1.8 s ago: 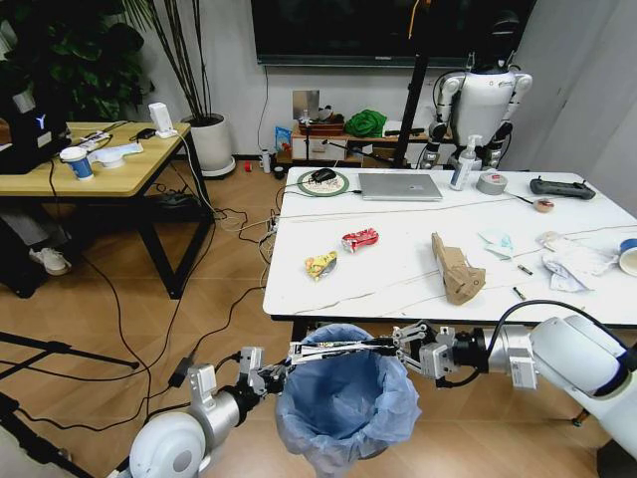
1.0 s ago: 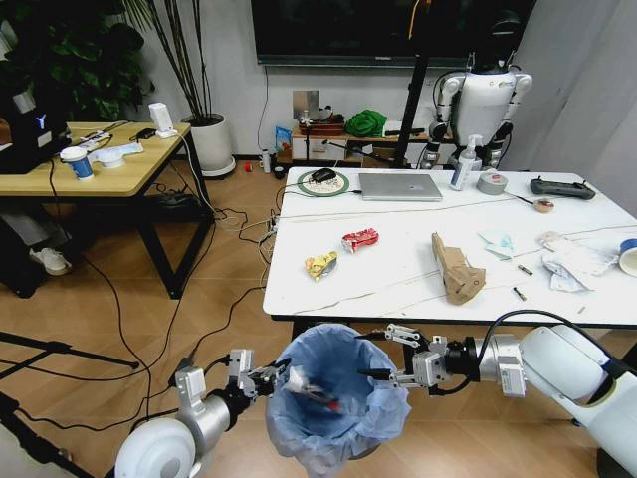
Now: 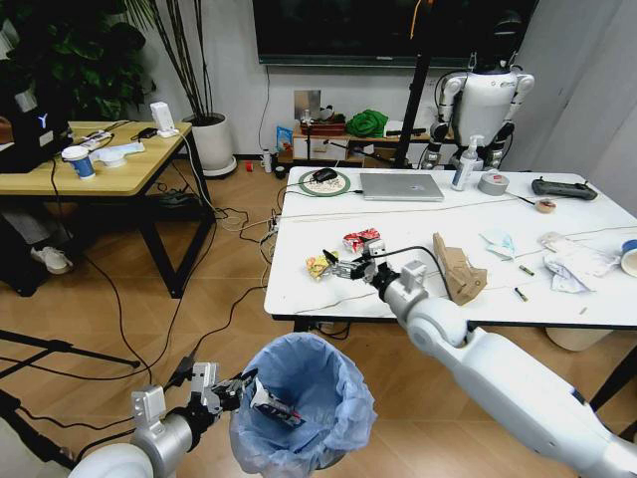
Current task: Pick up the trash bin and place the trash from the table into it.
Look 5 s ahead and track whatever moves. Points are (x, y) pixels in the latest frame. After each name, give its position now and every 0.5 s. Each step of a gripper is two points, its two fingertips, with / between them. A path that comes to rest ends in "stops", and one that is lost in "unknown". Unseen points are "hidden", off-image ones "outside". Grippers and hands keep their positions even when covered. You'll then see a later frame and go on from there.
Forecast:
trash bin with blue liner: (303, 406) (303, 404) (304, 402) (305, 398) (307, 396) (311, 394) (313, 392) (313, 392) (309, 394) stops
black and white toothpaste box: (277, 405) (277, 403) (278, 400) (278, 396) (281, 393) (284, 387) (287, 386) (287, 387) (283, 389) stops
yellow snack wrapper: (320, 265) (318, 263) (318, 261) (329, 255) (337, 233) (291, 295) (313, 340) (309, 395) (315, 403) stops
robot's left gripper: (254, 372)/(254, 372) (255, 367)/(255, 367) (255, 368)/(256, 368) (255, 365)/(255, 365) (258, 361)/(258, 361) (261, 356)/(261, 356) (262, 356)/(262, 356) (262, 356)/(262, 356) (261, 360)/(261, 360) (257, 358)/(257, 358) (255, 356)/(256, 356)
robot's right gripper: (358, 240)/(328, 252) (345, 262)/(315, 266) (324, 262)/(304, 265) (323, 265)/(317, 266) (327, 243)/(327, 243) (285, 311)/(285, 312) (319, 358)/(320, 360) (317, 341)/(321, 369) (321, 255)/(306, 296) (365, 228)/(334, 237) (348, 235)/(316, 237)

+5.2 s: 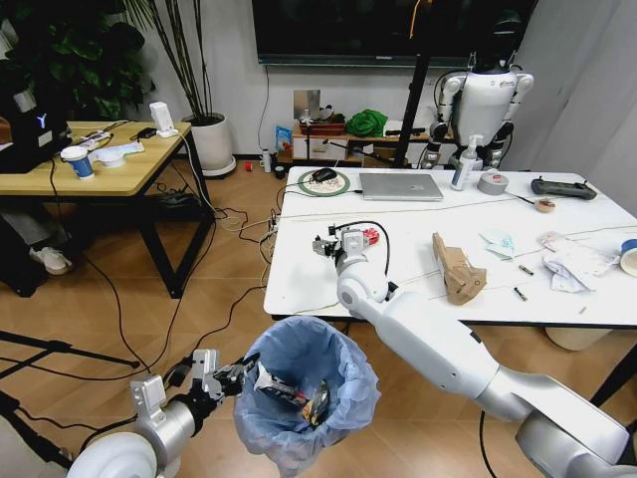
crushed red can: (360, 239) (360, 239) (360, 239) (360, 239) (361, 237) (361, 236) (362, 235) (361, 228) (331, 216) (301, 335) (302, 360)
robot's right gripper: (353, 234)/(321, 237) (365, 238)/(334, 240) (368, 243)/(338, 244) (370, 244)/(341, 244) (371, 247)/(342, 247) (365, 244)/(346, 244) (356, 244)/(353, 244) (355, 238)/(353, 238) (330, 231)/(328, 232) (308, 360)/(307, 363) (312, 354)/(305, 370)

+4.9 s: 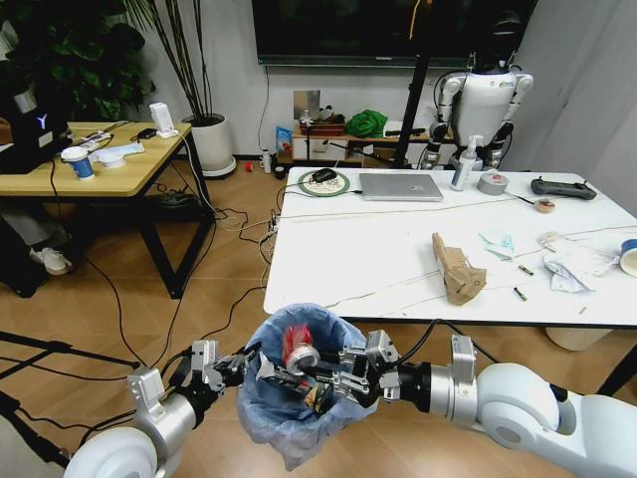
crushed red can: (300, 349) (310, 407) stops
crumpled brown cardboard: (458, 271) (458, 271) (458, 271) (458, 271) (458, 271) (456, 268) (458, 259) (426, 266) (372, 287) (348, 316) (344, 351)
robot's right gripper: (310, 358)/(305, 368) (334, 278)/(315, 301) (449, 223)/(415, 228) (488, 249)/(452, 248) (479, 275)/(446, 271) (467, 284)/(443, 281) (455, 273)/(448, 272) (445, 244)/(441, 245) (375, 289)/(373, 295) (379, 345)/(380, 353) (381, 376)/(383, 384)

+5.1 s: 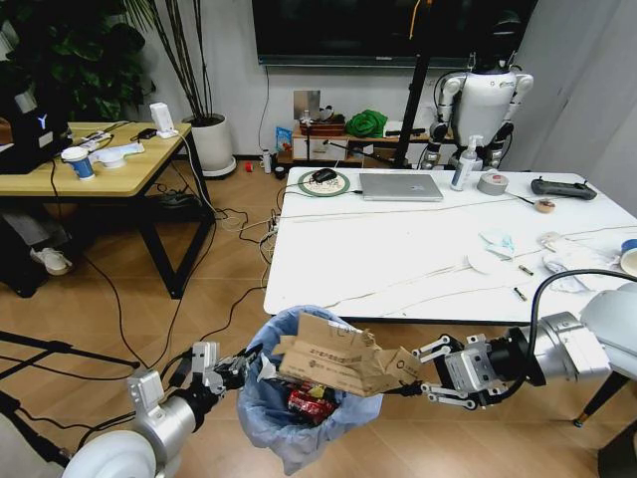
trash bin with blue liner: (310, 385) (314, 387) (317, 388) (321, 389) (315, 395) (306, 397) stops
black and white toothpaste box: (284, 377) (287, 379) (290, 381) (293, 382) (286, 390) (278, 393) stops
yellow snack wrapper: (318, 392) hidden hidden hidden (321, 406) (316, 403) (316, 404) (316, 403) stops
crushed red can: (311, 405) hidden hidden hidden (317, 426) (312, 423) (312, 425) (313, 424) stops
crumpled brown cardboard: (343, 357) (341, 367) (339, 377) (336, 386) (297, 406) (277, 414) (278, 419) (279, 419) (280, 416) stops
small black battery: (520, 294) (520, 294) (520, 294) (520, 294) hidden hidden (520, 294) (514, 294) (504, 294) (482, 294) (461, 294)
robot's left gripper: (259, 347)/(259, 347) (260, 356)/(260, 356) (263, 352)/(264, 352) (267, 353)/(267, 353) (267, 357)/(267, 357) (254, 362)/(254, 362) stops
robot's right gripper: (383, 379)/(385, 388) (396, 384)/(398, 391) (387, 373)/(396, 401) (383, 356)/(401, 418) (380, 324)/(392, 391) (455, 213)/(424, 241) (511, 273)/(476, 286) (514, 320)/(481, 329) (514, 316)/(482, 325) (517, 314)/(484, 323) (519, 312)/(487, 320)

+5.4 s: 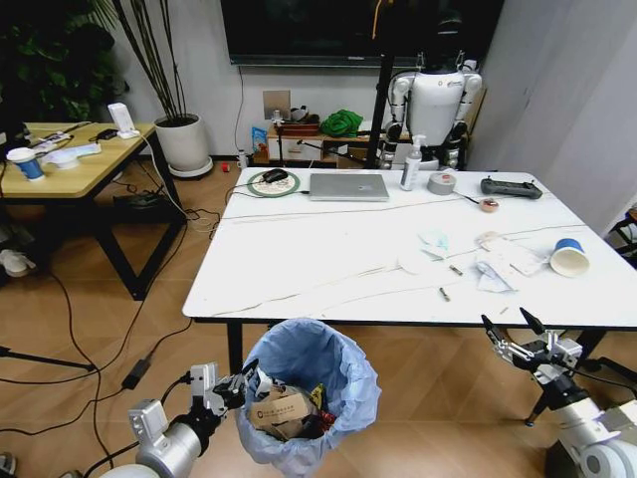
trash bin with blue liner: (308, 395) (308, 397) (303, 401) (297, 407) (292, 404) (286, 402) (284, 398) (286, 396) (289, 395) (293, 392) (298, 389)
black and white toothpaste box: (280, 391) (280, 393) (274, 400) (266, 406) (262, 404) (257, 400) (255, 396) (257, 394) (260, 393) (264, 389) (269, 386)
yellow snack wrapper: (317, 398) (317, 400) (312, 407) (305, 415) (301, 412) (296, 409) (293, 405) (295, 402) (298, 400) (303, 396) (308, 393)
crushed red can: (315, 418) (314, 420) (310, 428) (303, 437) (298, 433) (293, 429) (290, 425) (292, 422) (295, 420) (299, 416) (303, 412)
crumpled brown cardboard: (281, 412) (281, 415) (276, 423) (271, 430) (266, 425) (260, 421) (258, 418) (260, 415) (263, 413) (267, 409) (272, 405)
small black battery: (444, 294) (407, 294) (396, 294) (397, 294) (397, 294) (397, 294) (397, 294) (397, 294) (393, 293) (371, 287) (346, 315)
robot's left gripper: (254, 363)/(255, 363) (255, 363)/(255, 363) (251, 370)/(251, 370) (247, 377)/(248, 377) (241, 376)/(241, 376) (235, 372)/(235, 372) (232, 366)/(233, 366) (235, 364)/(235, 364) (237, 363)/(237, 363) (240, 362)/(240, 362) (245, 356)/(245, 356)
robot's right gripper: (520, 311)/(488, 319) (518, 310)/(485, 320) (497, 295)/(463, 312) (493, 265)/(457, 277) (456, 274)/(423, 282) (409, 285)/(380, 292) (407, 291)/(379, 297) (408, 293)/(393, 297) (403, 300)/(402, 300) (394, 277)/(394, 277) (356, 338)/(356, 339)

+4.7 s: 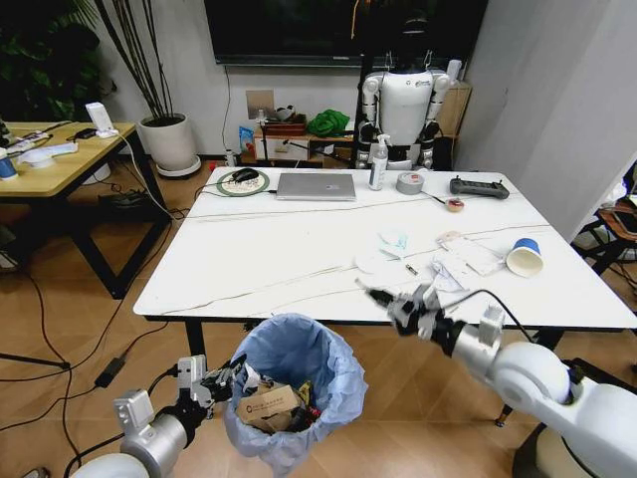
trash bin with blue liner: (295, 390) (300, 388) (309, 380) (313, 388) (318, 395) (308, 401) (295, 407) (292, 411) (297, 407) stops
black and white toothpaste box: (266, 387) (271, 384) (280, 376) (284, 382) (289, 388) (279, 393) (268, 397) (265, 400) (269, 396) stops
yellow snack wrapper: (305, 394) (310, 392) (318, 388) (323, 395) (327, 402) (316, 411) (304, 420) (301, 423) (306, 416) stops
crushed red can: (301, 414) (305, 411) (311, 404) (315, 412) (320, 421) (310, 430) (297, 440) (291, 448) (297, 444) hidden hidden
crumpled brown cardboard: (269, 407) (274, 403) (283, 393) (286, 401) (289, 409) (279, 416) (268, 422) (268, 426) (277, 423) stops
small black battery: (362, 285) (334, 335) (307, 322) hidden hidden hidden hidden hidden hidden hidden hidden
robot's left gripper: (242, 358)/(242, 358) (248, 355)/(248, 355) (258, 347)/(259, 347) (269, 353)/(269, 353) (270, 356)/(270, 356) (264, 364)/(265, 364) (255, 366)/(255, 366) (255, 367)/(255, 367) (258, 365)/(258, 365) stops
robot's right gripper: (374, 289)/(374, 289) (349, 341)/(349, 341) (321, 327)/(321, 328) (307, 336)/(307, 337) (312, 325)/(308, 346) (381, 251)/(361, 284) (418, 234)/(390, 257) (423, 254)/(392, 266) (413, 257)/(384, 265) (421, 265)/(393, 272) (425, 267)/(398, 273)

